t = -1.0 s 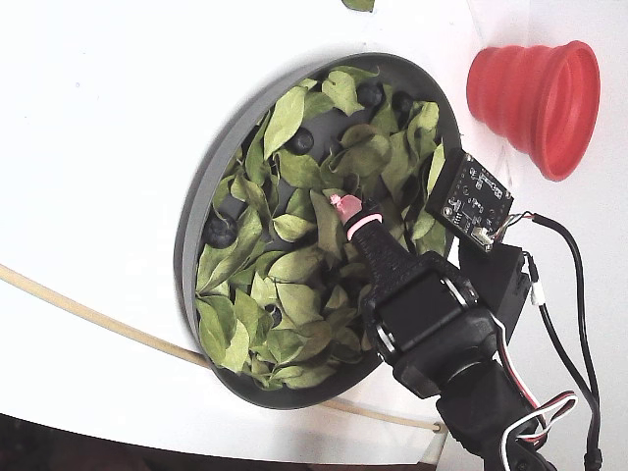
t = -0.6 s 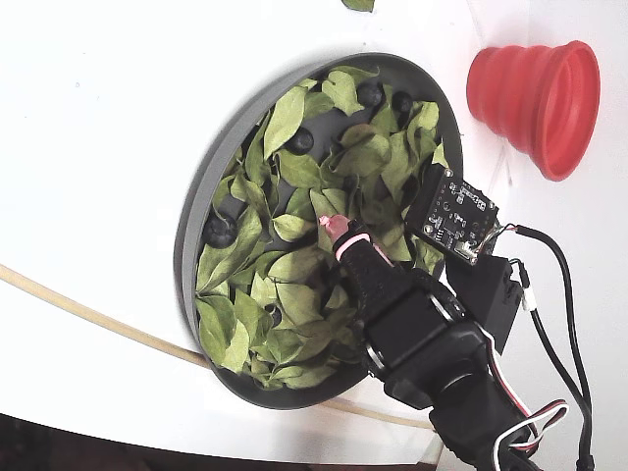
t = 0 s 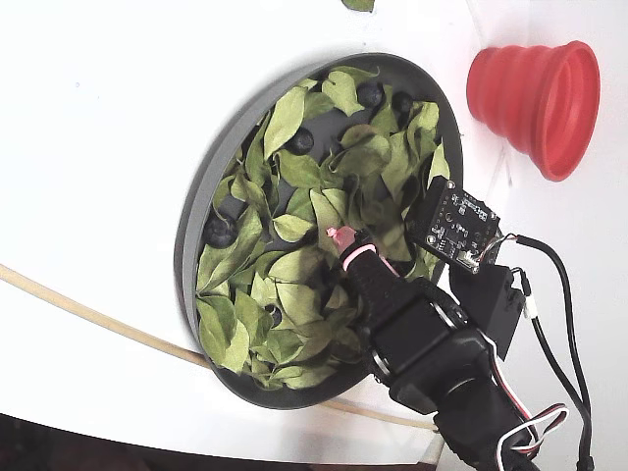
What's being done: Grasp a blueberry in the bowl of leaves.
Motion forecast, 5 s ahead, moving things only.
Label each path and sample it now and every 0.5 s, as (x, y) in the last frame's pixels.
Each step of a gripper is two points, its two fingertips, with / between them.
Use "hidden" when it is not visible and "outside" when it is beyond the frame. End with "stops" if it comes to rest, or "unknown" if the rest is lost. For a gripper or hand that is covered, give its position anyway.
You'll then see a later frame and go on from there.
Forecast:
dark blueberry: (320, 281) (320, 281) (320, 281) (320, 281) (320, 281) (321, 281) (323, 281) (326, 280) (328, 279) (330, 278) (311, 297)
long pale green leaf: (326, 222) (326, 222) (326, 222) (326, 222) (326, 222) (329, 220) (332, 219) (334, 219) (338, 220) (341, 221) (333, 230)
gripper: (370, 254)/(361, 246) (372, 270)/(363, 261) (353, 293)/(345, 284) (344, 298)/(337, 288) (348, 288)/(342, 277) (349, 282)/(343, 271) (344, 283)/(338, 270) (333, 292)/(330, 279) (321, 301)/(319, 289) (311, 306)/(311, 302) (311, 311)/(311, 309)

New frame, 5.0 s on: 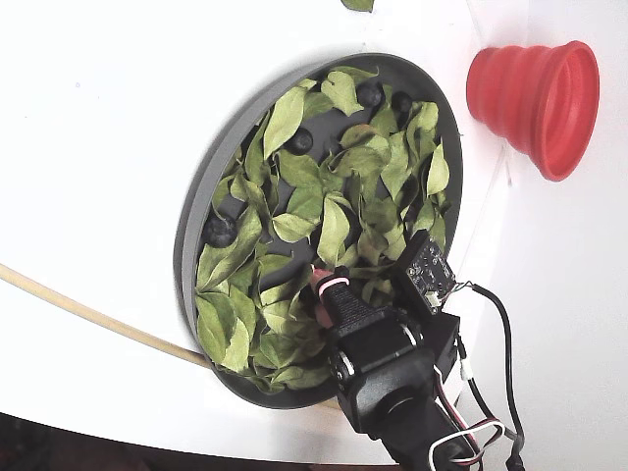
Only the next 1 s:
dark blueberry: (311, 297) (312, 297) (341, 281)
long pale green leaf: (333, 231) (331, 229) (330, 216)
gripper: (311, 311)/(310, 309) (326, 298)/(326, 296) (354, 280)/(354, 278)

